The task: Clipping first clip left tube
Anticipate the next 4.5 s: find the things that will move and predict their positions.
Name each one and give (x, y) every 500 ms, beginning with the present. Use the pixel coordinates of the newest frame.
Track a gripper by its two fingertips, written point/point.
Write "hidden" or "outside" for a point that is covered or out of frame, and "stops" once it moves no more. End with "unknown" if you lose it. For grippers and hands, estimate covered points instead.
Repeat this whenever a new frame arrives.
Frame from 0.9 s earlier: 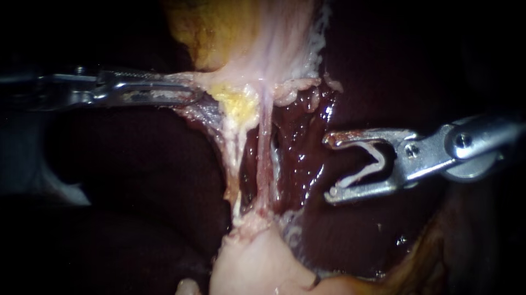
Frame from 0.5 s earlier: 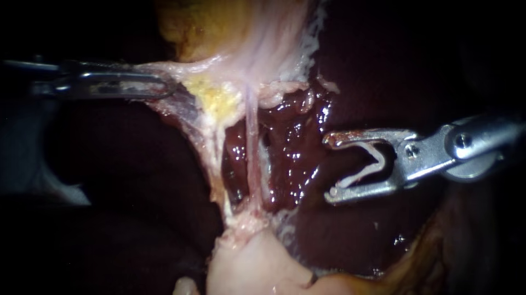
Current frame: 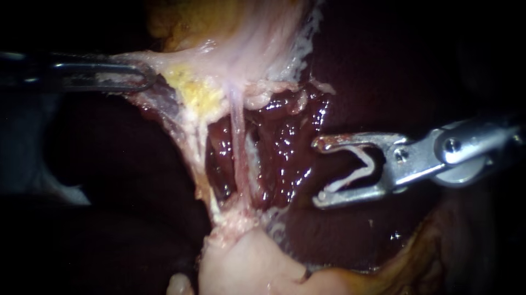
white surgical clip: (351, 168) (304, 186) (264, 200) (250, 199) (224, 216) (211, 229) (194, 240) (183, 246) stops
gallbladder tissue: (225, 40) (230, 42) (234, 43) (234, 44) (235, 44) (235, 46) (234, 48) stops
thick pale tissue tube: (196, 161) (202, 163) (207, 166) (208, 166) (209, 167) (205, 174) (199, 183) (194, 188) stops
left grasper: (157, 74)/(155, 82) (164, 74)/(162, 82) (170, 75)/(168, 83) (172, 76)/(170, 84) (174, 76)/(173, 84) (176, 78)/(175, 86) stops
right clip applier: (314, 143)/(316, 202) (271, 162)/(270, 218) (234, 177)/(232, 229) (222, 177)/(219, 227) (196, 194)/(195, 242) (181, 211)/(182, 257) (167, 225)/(163, 270) (156, 231)/(151, 276) (157, 234)/(153, 270) (156, 238)/(155, 247)

